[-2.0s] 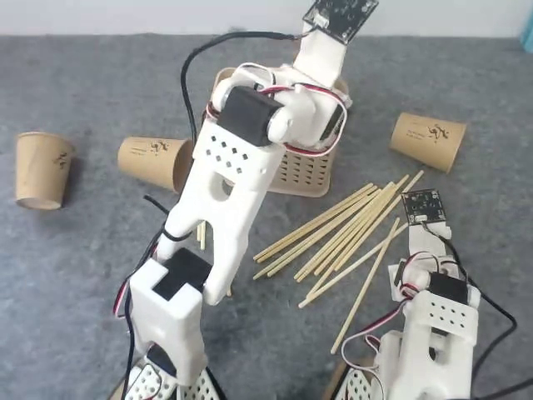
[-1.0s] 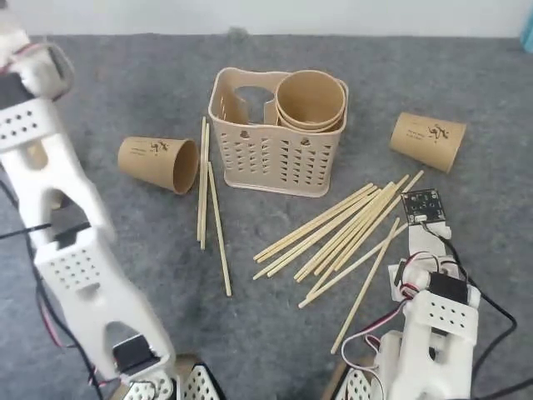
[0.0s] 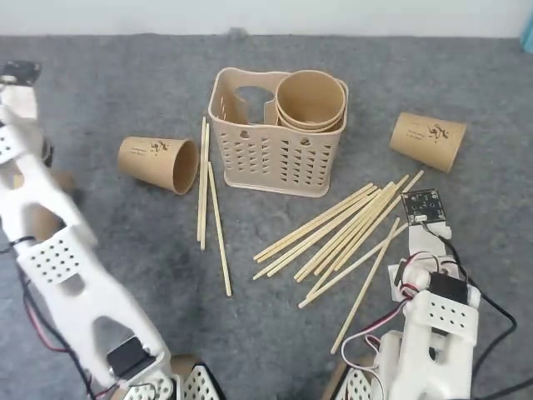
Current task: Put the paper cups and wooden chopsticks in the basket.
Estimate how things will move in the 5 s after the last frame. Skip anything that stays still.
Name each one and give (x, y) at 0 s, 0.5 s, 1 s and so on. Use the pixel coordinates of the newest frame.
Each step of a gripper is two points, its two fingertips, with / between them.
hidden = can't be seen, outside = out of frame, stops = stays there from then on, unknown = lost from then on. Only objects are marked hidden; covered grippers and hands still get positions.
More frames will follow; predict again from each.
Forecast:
brown paper cup: (43, 203) (24, 239) (21, 248) (22, 248) hidden hidden hidden (75, 155) (199, 64) (288, 49) (294, 76)
left gripper: (30, 173)/(46, 167) (6, 218)/(17, 208) outside (13, 246)/(37, 235) (21, 245)/(39, 236) (30, 244)/(42, 237) (34, 225)/(42, 220) (84, 142)/(92, 140) (208, 52)/(217, 51) (301, 41)/(310, 43) (315, 78)/(322, 81)

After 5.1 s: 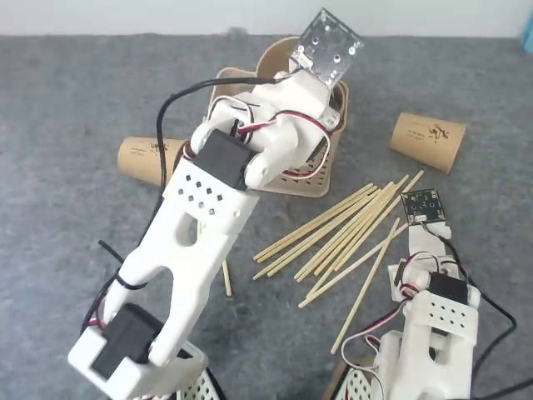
brown paper cup: (296, 81) (310, 103) stops
brown paper cup: (429, 142) (429, 142) (429, 142) (429, 142) (429, 142) (429, 142) (428, 141) (427, 139) (422, 135) (463, 134) (511, 188)
left gripper: (318, 85)/(325, 88) (296, 73)/(326, 87) (150, 95)/(173, 97) (125, 169)/(145, 168) (122, 205)/(153, 197) (119, 202)/(148, 194) (125, 199)/(152, 193) (130, 196)/(157, 192) (134, 194)/(159, 190) stops
right gripper: (423, 243)/(413, 245) (423, 243)/(413, 245) (423, 243)/(413, 245) (432, 242)/(422, 242) (518, 222)/(505, 217) (521, 158)/(503, 153) (496, 147)/(479, 143) (471, 136)/(455, 132) (460, 132)/(449, 130) (493, 129)/(486, 127) (531, 173)/(526, 170)

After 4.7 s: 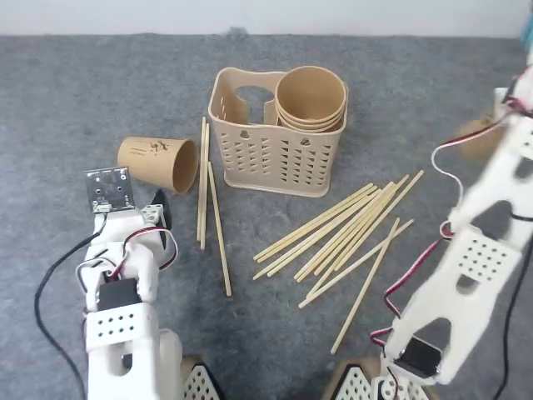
brown paper cup: (493, 135) (512, 212) (513, 249) (514, 250) (514, 250) (505, 227) (493, 199) (480, 163) (477, 149) (477, 149) (472, 149)
right gripper: (518, 127)/(511, 125) (531, 173)/(526, 170) outside outside outside outside (513, 197)/(506, 193) (501, 161)/(495, 157) (511, 136)/(501, 132) (518, 138)/(501, 132) (504, 144)/(492, 140)

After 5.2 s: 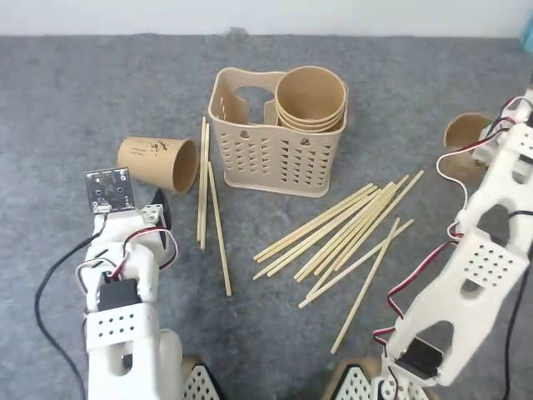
brown paper cup: (469, 148) (478, 112) (426, 104) (374, 96) (322, 88) (325, 83) (328, 78) (329, 76) (329, 76) (319, 83) (311, 97)
right gripper: (496, 145)/(489, 142) (509, 113)/(501, 110) (460, 105)/(452, 103) (412, 97)/(404, 96) (363, 88)/(355, 88) (380, 85)/(365, 87) (398, 81)/(376, 86) (422, 112)/(398, 115) (416, 120)/(395, 120) (388, 93)/(370, 93) (378, 96)/(365, 94)

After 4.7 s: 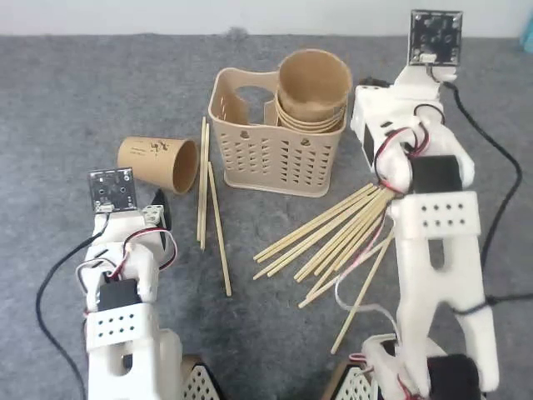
brown paper cup: (159, 163) (159, 163) (159, 163) (159, 163) (159, 163) (159, 163) (149, 163) (109, 157) (102, 131) (107, 118) (107, 118)
left gripper: (136, 193)/(160, 189) (136, 193)/(160, 189) (136, 193)/(160, 189) (136, 193)/(160, 189) (146, 166)/(174, 162) (173, 155)/(202, 157) (173, 164)/(187, 164) (123, 153)/(133, 148) (77, 127)/(88, 120) (74, 107)/(91, 101) (96, 107)/(122, 103)
right gripper: (376, 81)/(361, 81) (394, 133)/(382, 132) (435, 227)/(425, 227) (433, 248)/(423, 248) (419, 252)/(409, 253) stops

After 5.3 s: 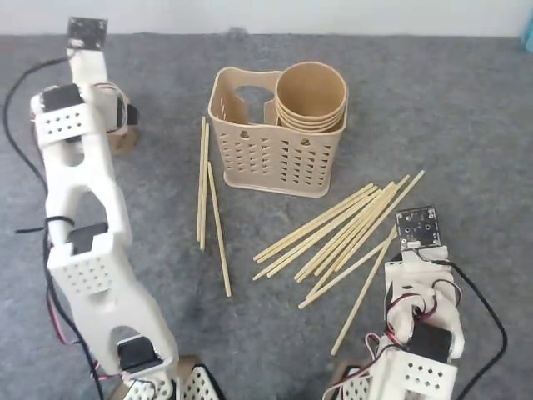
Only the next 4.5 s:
brown paper cup: (107, 118) (100, 105) (91, 80) (167, 35) (245, 37) (286, 53) (306, 78) (311, 91) stops
left gripper: (110, 117)/(134, 115) (111, 106)/(126, 105) (113, 85)/(121, 85) (200, 51)/(208, 53) (280, 49)/(288, 52) (319, 63)/(327, 67) (322, 81)/(342, 93) (265, 64)/(305, 80) (254, 68)/(274, 72) (281, 81)/(290, 83)

